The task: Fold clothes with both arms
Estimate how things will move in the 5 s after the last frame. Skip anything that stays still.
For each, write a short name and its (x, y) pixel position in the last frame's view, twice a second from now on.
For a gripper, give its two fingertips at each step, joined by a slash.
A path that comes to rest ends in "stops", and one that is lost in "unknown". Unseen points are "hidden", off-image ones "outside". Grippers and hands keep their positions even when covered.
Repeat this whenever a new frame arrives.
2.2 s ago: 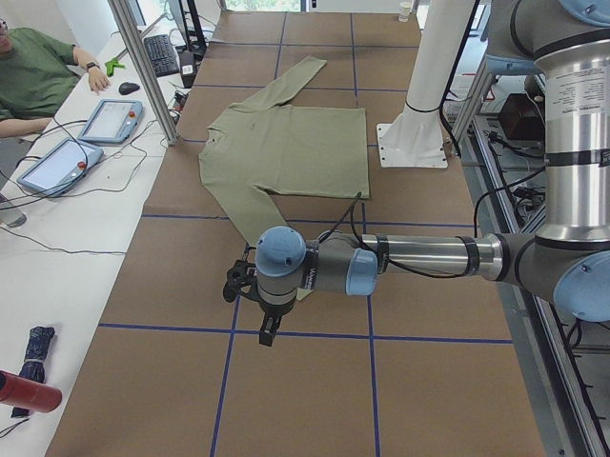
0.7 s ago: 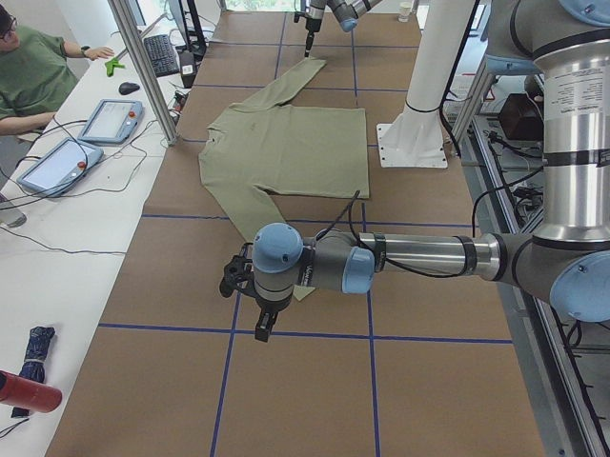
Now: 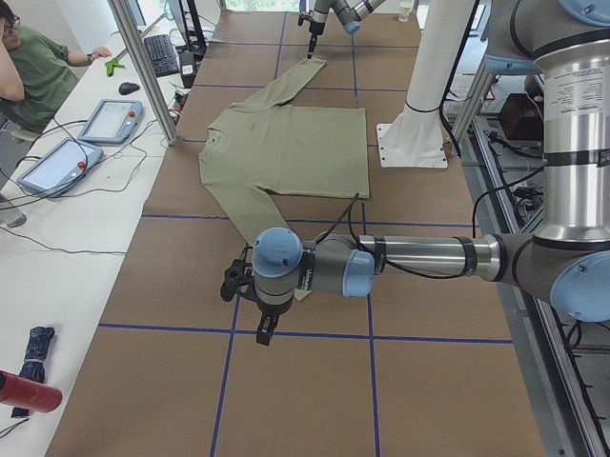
robot's left gripper: (267, 337)/(279, 302) (267, 337)/(279, 303) (268, 338)/(280, 303) (268, 338)/(280, 303) (268, 338)/(280, 303) (268, 338)/(280, 303) (268, 338)/(280, 304) (268, 339)/(280, 304) (268, 339)/(280, 304) (264, 335)/(277, 301) (235, 316)/(255, 286)
robot's right gripper: (308, 60)/(309, 56) (307, 61)/(308, 56) (307, 60)/(307, 59) (303, 55)/(303, 55) (286, 59)/(286, 59) (258, 75)/(258, 75) (239, 108)/(239, 107) (247, 139)/(247, 138) (248, 148)/(248, 148) (245, 152)/(251, 143) (238, 139)/(245, 126)

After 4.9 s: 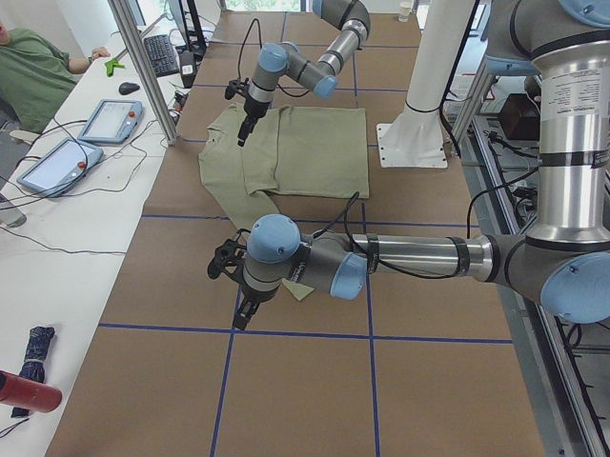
robot's left gripper: (242, 321)/(261, 290) (214, 299)/(235, 270) (223, 271)/(242, 245) (255, 264)/(269, 240) (285, 275)/(299, 253) (305, 282)/(320, 263) (313, 281)/(326, 265) (317, 283)/(327, 270) (320, 283)/(328, 272) (323, 280)/(325, 277) (316, 264)/(317, 263)
robot's right gripper: (240, 145)/(248, 132) (234, 117)/(238, 101) (238, 68)/(238, 55) (267, 29)/(264, 20) (288, 19)/(286, 10) stops

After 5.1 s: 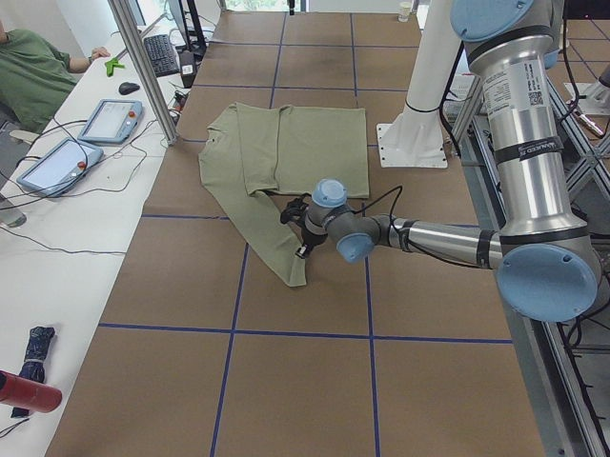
olive green long-sleeved shirt: (274, 168) (277, 162) (280, 156) (281, 154) stops
robot's left gripper: (305, 255)/(305, 255) (253, 193)/(253, 192) (244, 133)/(244, 132) (262, 111)/(262, 110) (282, 113)/(282, 113) (282, 116)/(286, 108) (274, 122)/(282, 106) (247, 137)/(259, 122) (221, 160)/(238, 144) (216, 166)/(234, 148) (216, 166)/(233, 148)
robot's right gripper: (292, 17)/(289, 7) (295, 12)/(292, 2) (295, 12)/(292, 2) (295, 12)/(292, 2) (295, 12)/(292, 2) (295, 13)/(292, 3) (288, 16)/(285, 8) (276, 36)/(275, 27) (267, 80)/(267, 67) (262, 123)/(263, 108) (266, 138)/(266, 126)

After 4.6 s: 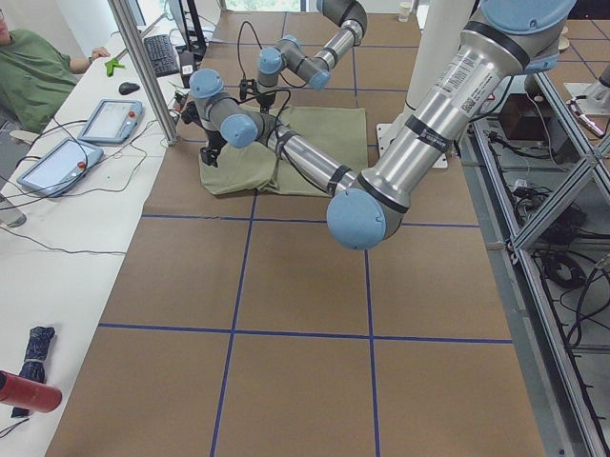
robot's left gripper: (216, 166)/(233, 148) (216, 166)/(233, 148) (216, 166)/(234, 148) (216, 165)/(234, 147) (216, 165)/(234, 147) (217, 164)/(234, 146) (217, 163)/(235, 145) (217, 163)/(235, 145) (235, 159)/(246, 138) (275, 163)/(281, 141) (314, 174)/(314, 151)
robot's right gripper: (263, 127)/(264, 113) (267, 140)/(266, 128) (268, 142)/(268, 131) (269, 138)/(268, 136) (262, 130)/(262, 130) (262, 116)/(262, 116) (260, 112)/(260, 112) (260, 119)/(258, 109) (266, 108)/(265, 96) (298, 88)/(300, 80) (328, 89)/(332, 85)

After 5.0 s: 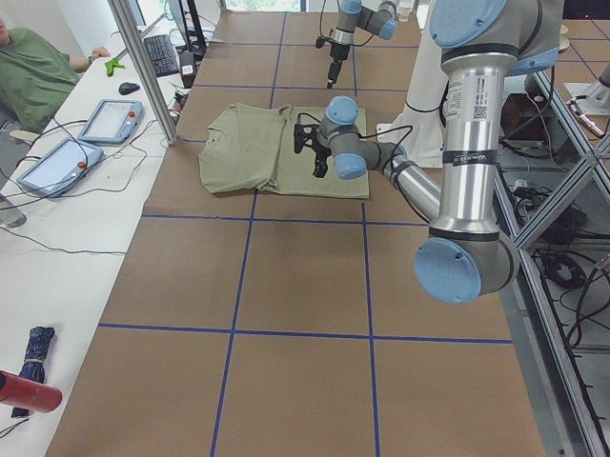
robot's left gripper: (315, 175)/(315, 152) (348, 186)/(341, 166) (362, 197)/(355, 181) (364, 200)/(358, 185) (364, 199)/(358, 185) (364, 198)/(359, 185) (366, 199)/(361, 186) (367, 198)/(363, 187) (366, 192)/(366, 191) (365, 177)/(365, 177) (364, 161)/(364, 161)
robot's right gripper: (329, 89)/(333, 85) (347, 92)/(352, 89) (349, 93)/(354, 90) (349, 93)/(354, 90) (349, 93)/(354, 90) (349, 93)/(354, 90) (349, 93)/(354, 90) (349, 93)/(354, 90) (349, 93)/(355, 91) (351, 96)/(358, 92) (353, 106)/(361, 103)

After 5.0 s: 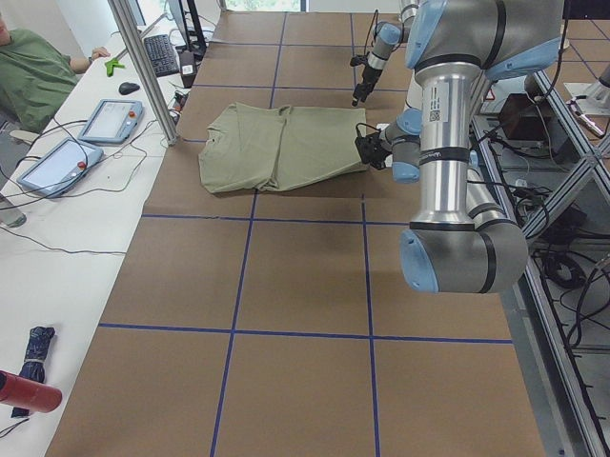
robot's left gripper: (364, 161)/(364, 161) (364, 160)/(364, 160) (364, 161)/(364, 161) (364, 161)/(364, 161) (364, 161)/(364, 160) (364, 161)/(364, 160) (371, 154)/(370, 153) (380, 116)/(380, 115) (344, 114)/(343, 113) (285, 130)/(285, 129) (249, 152)/(249, 151)
robot's right gripper: (353, 106)/(361, 103) (356, 111)/(363, 108) (357, 113)/(363, 109) (357, 112)/(362, 109) (357, 113)/(362, 109) (358, 113)/(360, 111) (360, 101)/(361, 101) (368, 63)/(368, 63) (337, 62)/(337, 61) (295, 74)/(295, 74) (266, 85)/(266, 85)

